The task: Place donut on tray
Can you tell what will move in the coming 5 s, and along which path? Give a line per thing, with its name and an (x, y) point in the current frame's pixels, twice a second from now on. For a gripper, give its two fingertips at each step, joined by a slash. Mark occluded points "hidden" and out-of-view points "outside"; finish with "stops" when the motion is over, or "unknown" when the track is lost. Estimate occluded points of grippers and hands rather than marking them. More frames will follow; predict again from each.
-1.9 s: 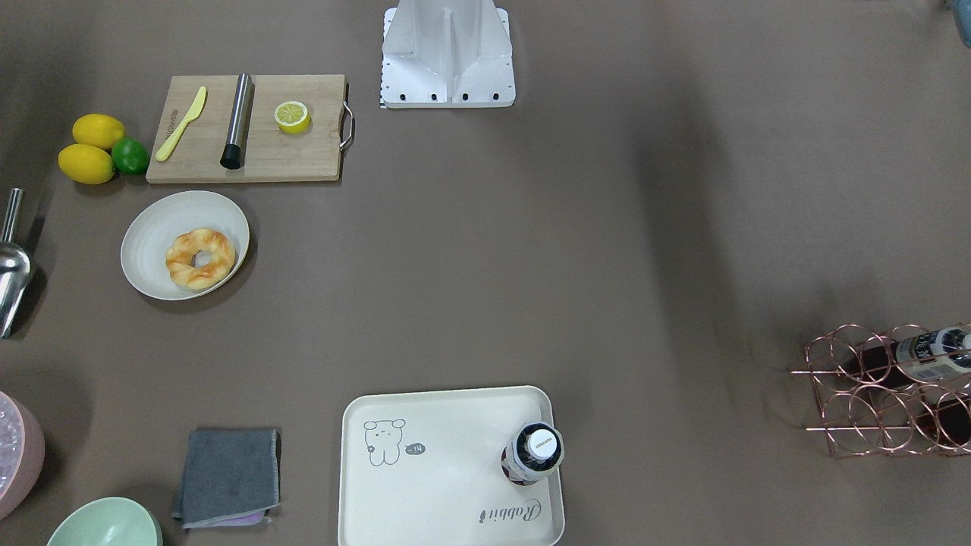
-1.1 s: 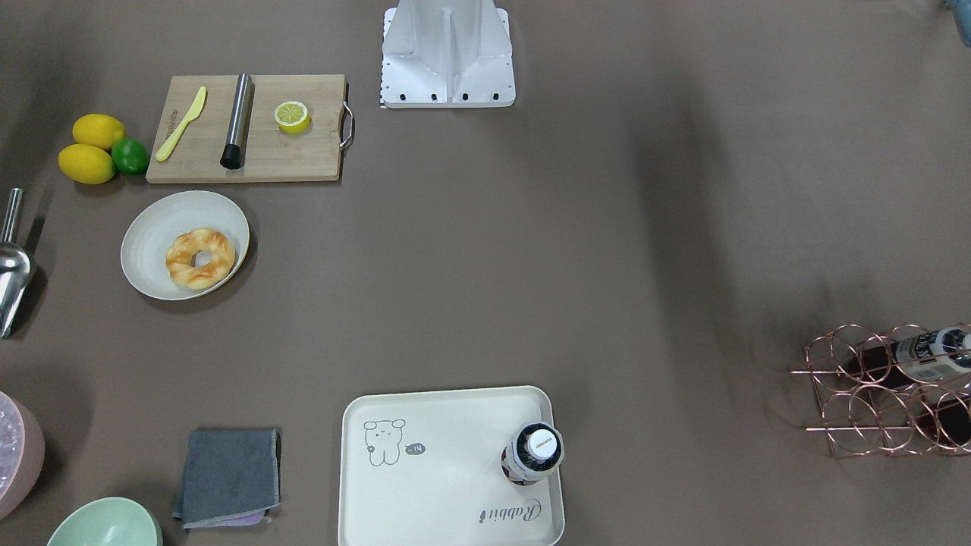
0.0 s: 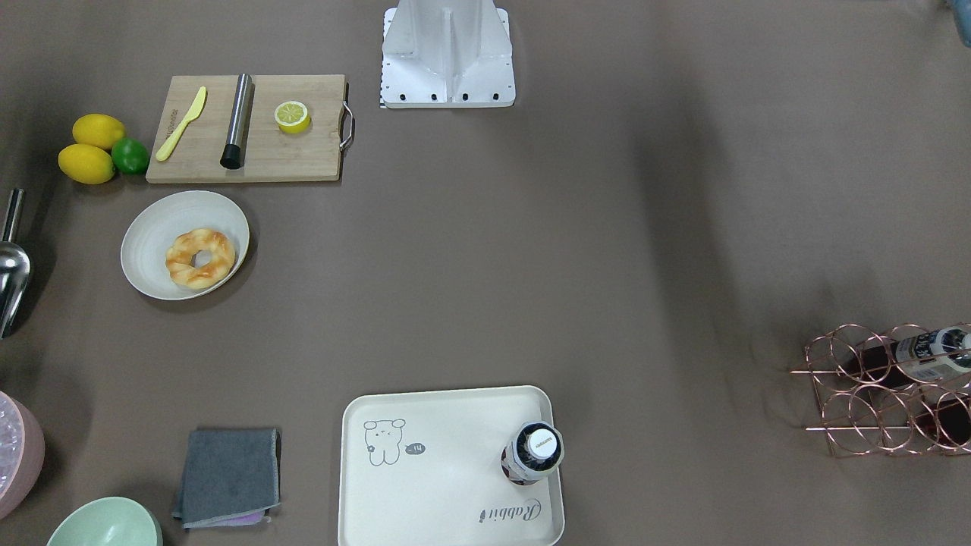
white round plate: (185, 244) (185, 244) (185, 244) (185, 244) (189, 247) (202, 256) (216, 266) (248, 288) (311, 331) (354, 377) (392, 422)
golden donut: (200, 259) (200, 259) (200, 259) (200, 259) (204, 262) (218, 272) (231, 282) (262, 306) (322, 353) (362, 399) (396, 445)
left gripper: outside outside (129, 255)/(123, 256) (140, 254)/(134, 255) (151, 255)/(145, 256) (157, 261)/(152, 262) (164, 266)/(159, 268) (192, 282)/(187, 283) (254, 313)/(249, 314) (301, 348)/(296, 350) (344, 385)/(339, 387)

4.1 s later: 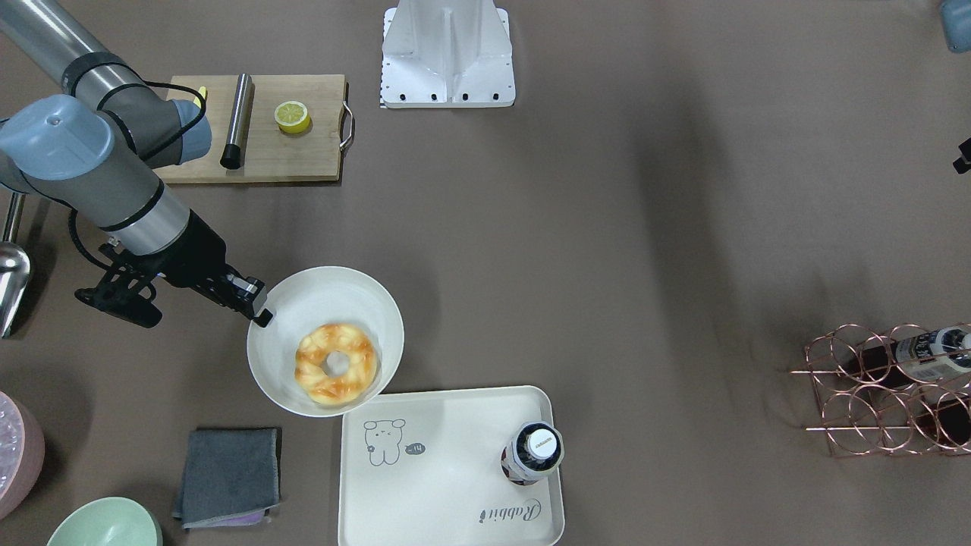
white round plate: (325, 341) (362, 387) (400, 433) (425, 464) (427, 468) stops
golden donut: (335, 364) (370, 410) (404, 455) (426, 487) stops
left gripper: (269, 320)/(262, 322) (311, 357)/(305, 359) (353, 393)/(348, 396) (381, 417)/(376, 420) (382, 416)/(376, 418) (366, 407)/(360, 408) (291, 367)/(287, 368) (126, 320)/(121, 323) outside outside outside

